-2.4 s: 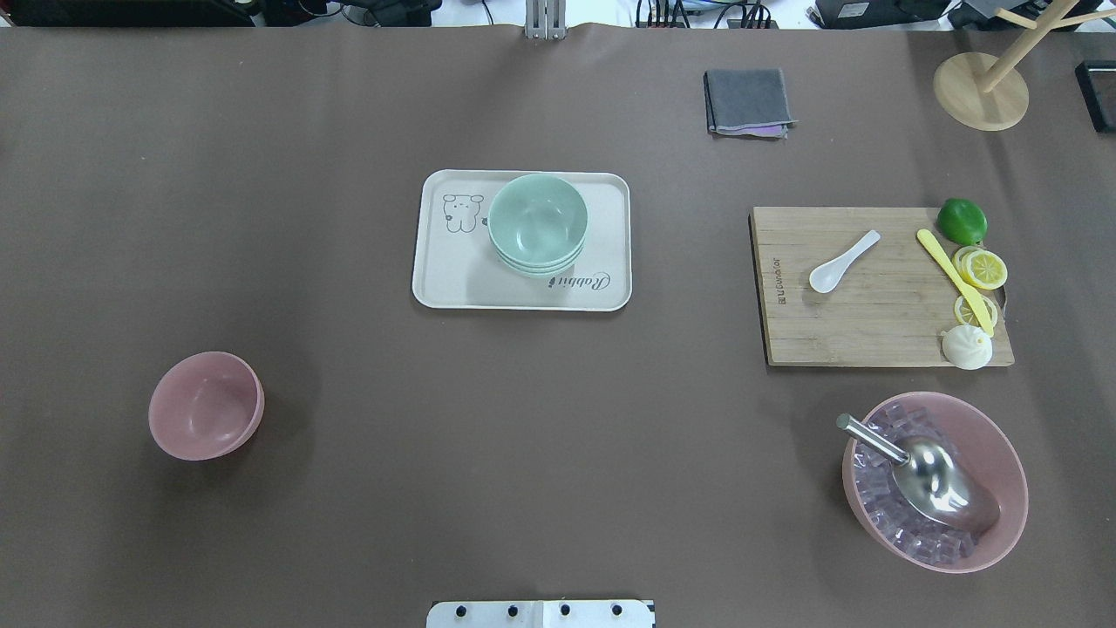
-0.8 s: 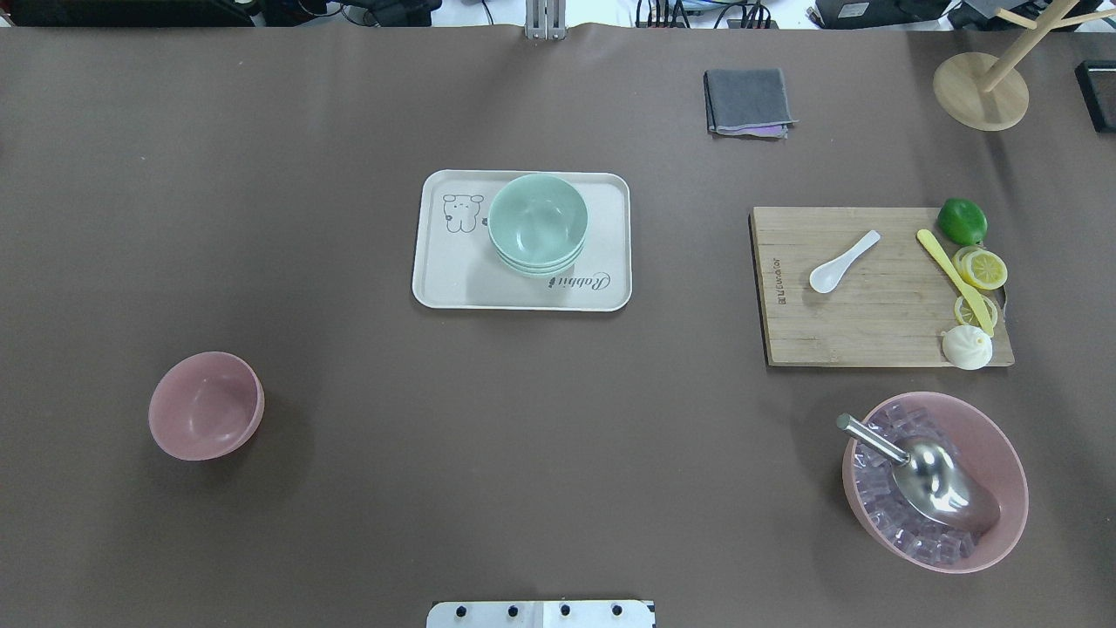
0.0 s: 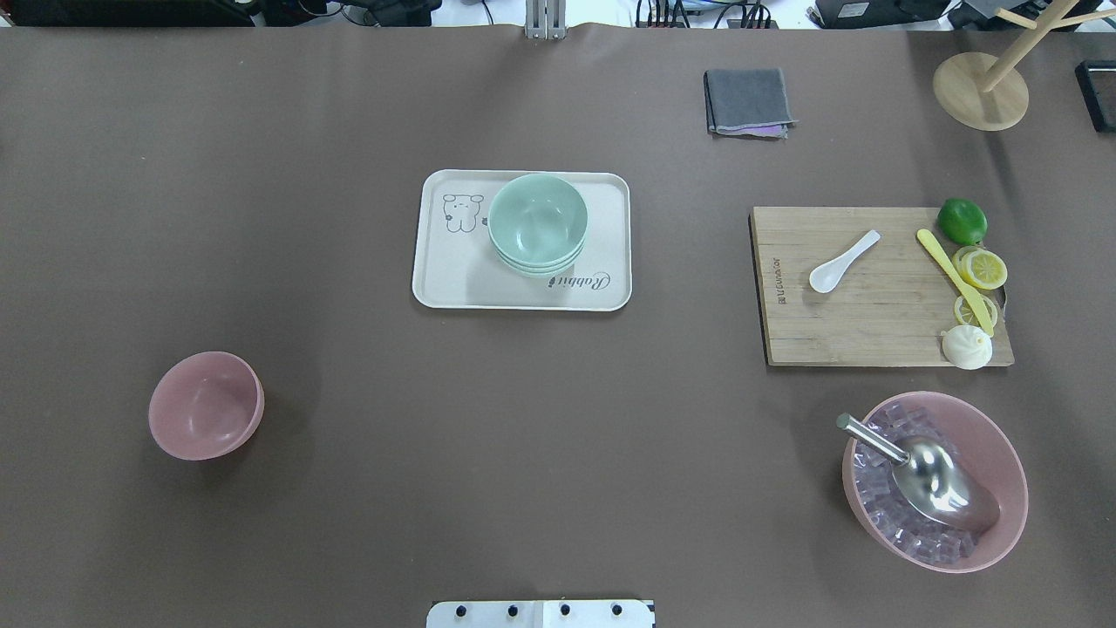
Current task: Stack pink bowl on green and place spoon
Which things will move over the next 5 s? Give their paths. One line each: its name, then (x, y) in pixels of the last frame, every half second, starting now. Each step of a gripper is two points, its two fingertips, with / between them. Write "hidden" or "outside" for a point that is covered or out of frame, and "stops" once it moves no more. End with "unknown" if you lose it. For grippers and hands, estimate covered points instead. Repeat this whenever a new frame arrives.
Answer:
small pink bowl: (206, 406) (206, 406) (206, 406) (206, 406) (209, 408) (213, 408) (242, 393) (330, 320) (449, 244) (518, 196) (538, 189)
robot's left gripper: outside outside (52, 323)/(100, 342) (135, 368)/(177, 387) (165, 383)/(183, 391) (176, 388)/(177, 389) (199, 377)/(201, 378) (288, 306)/(289, 306) (411, 228)/(413, 228) (480, 177)/(482, 177) (490, 183)/(492, 183)
robot's right gripper: outside outside (1066, 276)/outside (1058, 281)/outside stops

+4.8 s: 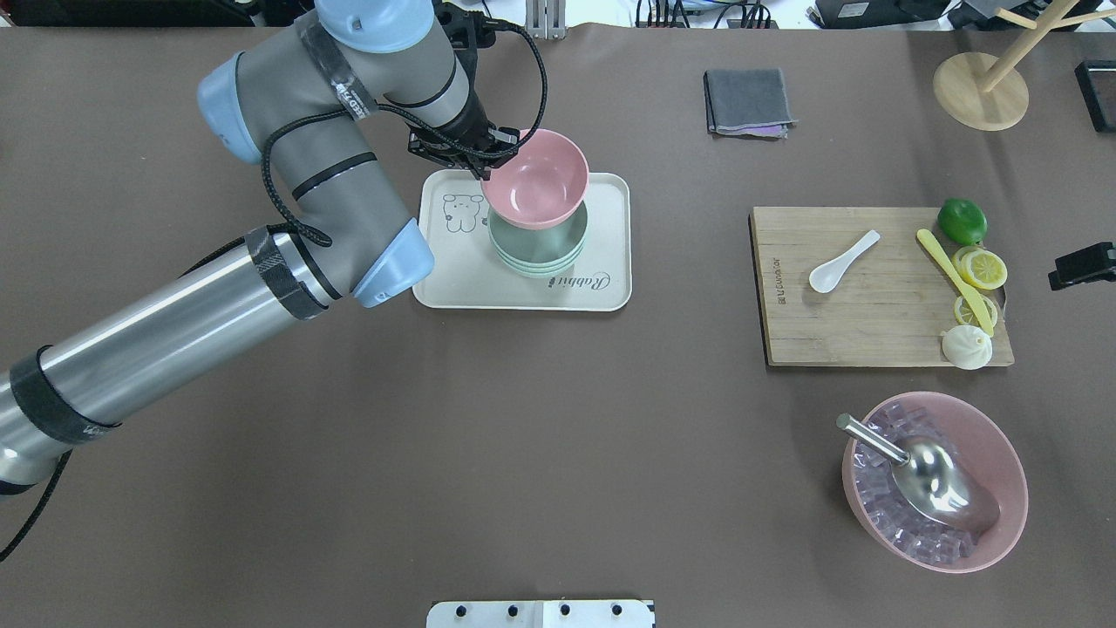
small pink bowl: (535, 180) (542, 200) (542, 211) (544, 216) stops
robot's left gripper: (485, 174)/(487, 174) (497, 195)/(499, 195) (494, 204)/(495, 205) (496, 211)/(498, 212) (500, 213)/(502, 214) (468, 197)/(516, 201) (332, 166)/(390, 173) (75, 135)/(121, 159) outside outside outside
robot's right gripper: (1057, 281)/outside (1057, 281)/outside (1057, 281)/outside (1057, 281)/outside (1056, 281)/outside (1050, 277)/outside (1017, 269)/(1089, 264) (923, 252)/(993, 256) (850, 224)/(914, 243) (836, 226)/(896, 250) (835, 243)/(876, 265)

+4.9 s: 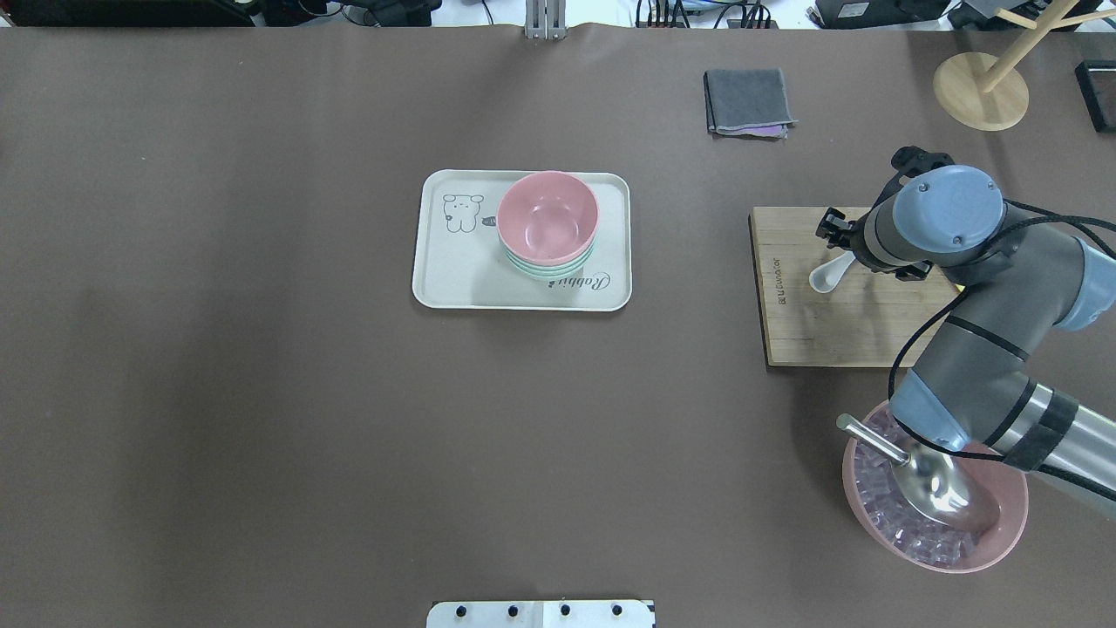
white soup spoon: (842, 263) (843, 263) (843, 262) (809, 240) (726, 208) (619, 193) (564, 210) (561, 220) (570, 225) (578, 210) (581, 206)
robot's right gripper: (831, 240)/(880, 264) (842, 247)/(872, 264) (846, 248)/(859, 256) (820, 215)/(829, 220) (735, 181)/(744, 187) (633, 167)/(642, 173) (574, 178)/(583, 184) (569, 191)/(579, 197) (576, 184)/(599, 198) (583, 161)/(641, 187) (666, 121)/(734, 139)

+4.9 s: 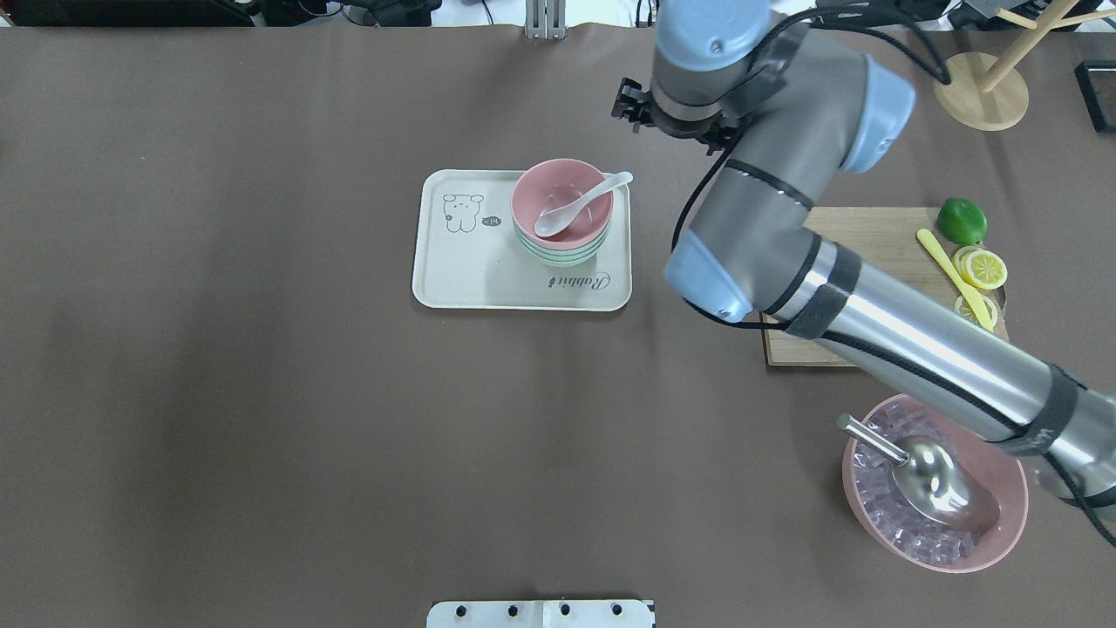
robot's right gripper: (643, 127)/(710, 147) (774, 110)/(846, 118) (930, 137)/(1005, 138) (1099, 213)/outside outside outside outside outside stops

